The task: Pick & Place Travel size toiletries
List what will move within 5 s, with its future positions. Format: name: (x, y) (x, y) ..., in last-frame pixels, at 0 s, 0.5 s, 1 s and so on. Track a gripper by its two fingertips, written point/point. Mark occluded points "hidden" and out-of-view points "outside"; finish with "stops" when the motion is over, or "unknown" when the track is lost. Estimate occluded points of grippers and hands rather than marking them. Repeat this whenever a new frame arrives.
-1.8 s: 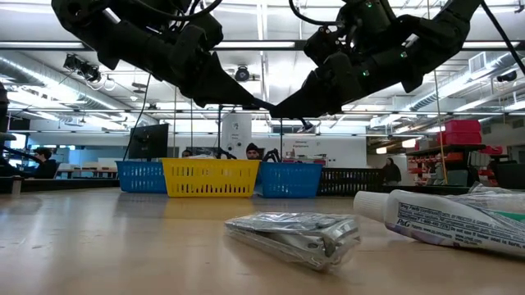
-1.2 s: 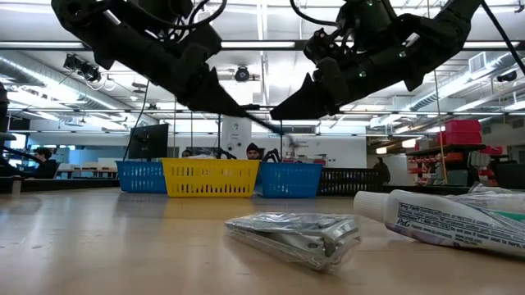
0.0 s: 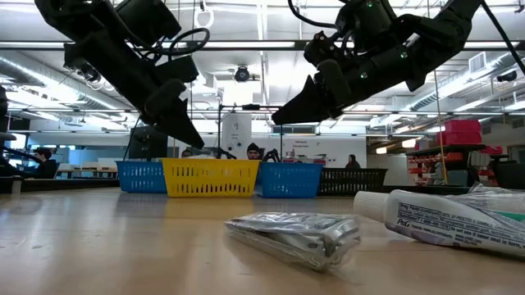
robot's left gripper: (200, 145)/(203, 145) (212, 115)/(216, 112) (216, 115)/(217, 108) (220, 115)/(217, 107) (207, 108)/(201, 91) (118, 66)/(115, 35) outside outside outside outside (221, 125)/(225, 122)
robot's right gripper: (273, 119)/(275, 121) (274, 120)/(275, 122) (274, 119)/(275, 122) (273, 116)/(274, 121) (275, 119)/(276, 125) (273, 117)/(273, 119) (265, 99)/(267, 102) (264, 97)/(267, 100) (265, 98)/(267, 101) (265, 99)/(267, 102) (313, 134)/(312, 136)

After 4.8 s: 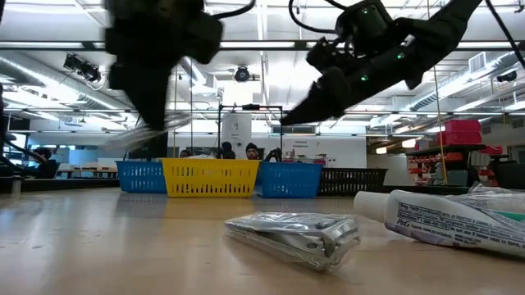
slim plastic toiletry packet: (148, 132) (249, 125) (266, 133) (272, 149) hidden hidden hidden hidden hidden hidden hidden
robot's left gripper: (155, 133)/(157, 129) (271, 118)/(275, 115) (269, 127)/(273, 125) (275, 148)/(280, 145) (273, 162)/(283, 159) (275, 101)/(283, 95) (229, 69)/(231, 63) (208, 91)/(204, 84) (204, 94)/(199, 87) stops
robot's right gripper: (282, 123)/(282, 124) (337, 139)/(338, 143) (364, 165)/(366, 168) (369, 173)/(371, 176) (360, 167)/(362, 171) (349, 161)/(352, 163) (333, 145)/(337, 149) (309, 108)/(314, 118) (314, 48)/(316, 61) (450, 142)/(448, 148) (478, 202)/(472, 202)

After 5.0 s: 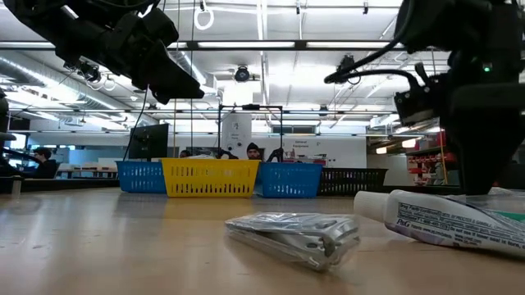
small white tube: (476, 202) (476, 202) (394, 153) (336, 133) (343, 157) hidden hidden hidden hidden hidden hidden
wrapped green toothbrush: (513, 216) (513, 216) (513, 216) (513, 216) (513, 216) (513, 216) (513, 216) (514, 216) (517, 217) (450, 165) (319, 76)
robot's left gripper: (203, 95)/(199, 88) (203, 95)/(199, 88) (205, 95)/(202, 89) (205, 96)/(202, 90) (205, 96)/(202, 90) (205, 96)/(202, 90) (205, 96)/(202, 90) (205, 97)/(202, 90) (206, 104)/(205, 99) (209, 103)/(208, 97) (220, 80)/(220, 68)
robot's right gripper: (478, 202)/(472, 202) (479, 217)/(475, 215) (383, 157)/(383, 158) (337, 135)/(338, 133) (349, 169)/(351, 166) (332, 146)/(337, 144) (442, 123)/(452, 129) (519, 142)/(520, 156) outside (469, 184)/(469, 184) (305, 49)/(306, 50)

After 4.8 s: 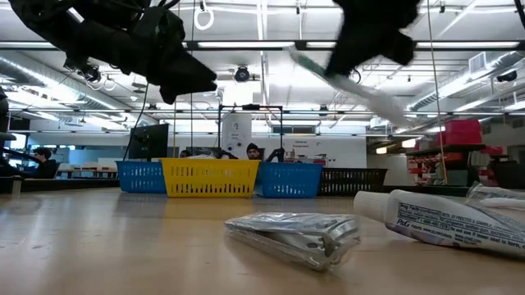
wrapped green toothbrush: (348, 86) (275, 60) (247, 47) (242, 44) (240, 43) (240, 44) (234, 54) (205, 91) (177, 127) (167, 146) (171, 152)
robot's left gripper: (216, 89)/(216, 79) (223, 68)/(222, 54) (222, 58)/(220, 43) (222, 56)/(222, 41) (243, 64)/(243, 49) (245, 50)/(245, 44) (244, 60)/(244, 57) (227, 90)/(228, 89) (176, 128)/(177, 128) (165, 145)/(168, 146) (163, 145)/(169, 146)
robot's right gripper: (332, 77)/(332, 78) (268, 48)/(269, 49) (242, 37)/(243, 39) (236, 31)/(237, 33) (237, 34)/(238, 35) (237, 34)/(238, 36) (238, 40)/(244, 47) (277, 36)/(284, 46) (282, 37)/(288, 46) stops

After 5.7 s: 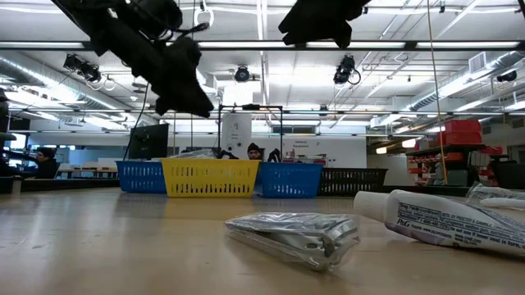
small pale toiletry packet: hidden hidden hidden hidden hidden hidden (497, 175) (442, 173) (351, 169) (277, 166) hidden
robot's left gripper: (208, 116)/(212, 110) (214, 87)/(213, 76) (212, 82)/(209, 73) (212, 83)/(209, 74) (212, 82)/(209, 74) (216, 81)/(214, 73) (219, 78)/(216, 71) (226, 67)/(224, 60) (227, 64)/(226, 57) (221, 76)/(219, 69) (221, 75)/(219, 68)
robot's right gripper: (283, 32)/(286, 42) (293, 42)/(296, 53) (386, 97)/(380, 113) (445, 144)/(437, 164) outside outside outside (321, 108)/(325, 111) (281, 143)/(285, 144) (277, 155)/(288, 156) (293, 90)/(299, 111)

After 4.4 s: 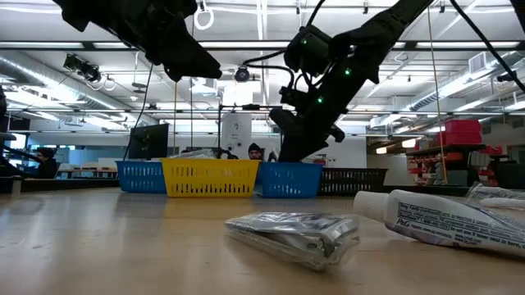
white P&G toothpaste tube: (446, 220) (446, 220) (446, 220) (444, 220) (416, 195) (346, 115) (347, 147) hidden hidden hidden hidden
robot's left gripper: (221, 76)/(219, 69) (221, 75)/(219, 69) (224, 70)/(223, 62) (225, 69)/(224, 61) (225, 67)/(224, 60) (228, 62)/(227, 55) (231, 56)/(229, 50) (229, 59)/(228, 52) stops
robot's right gripper: (280, 162)/(289, 162) (279, 103)/(287, 117) (388, 105)/(380, 128) (452, 225)/(432, 228) (423, 230)/(415, 228) (348, 104)/(350, 103) (347, 141)/(350, 139) (347, 165)/(354, 160) (331, 152)/(339, 150) (376, 167)/(385, 168) outside

